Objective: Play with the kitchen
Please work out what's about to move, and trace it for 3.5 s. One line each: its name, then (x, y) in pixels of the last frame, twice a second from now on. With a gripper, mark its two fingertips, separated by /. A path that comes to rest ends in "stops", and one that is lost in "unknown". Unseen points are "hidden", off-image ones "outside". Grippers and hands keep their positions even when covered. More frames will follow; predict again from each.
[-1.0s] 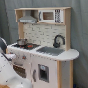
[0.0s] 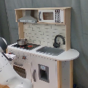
gripper: (11, 54)/(11, 54) (11, 54)/(11, 54) (11, 54)/(11, 54) (11, 54)/(11, 54) (11, 54)/(11, 54) (11, 54)/(11, 54) (11, 54)/(11, 54) (10, 52)/(12, 56)

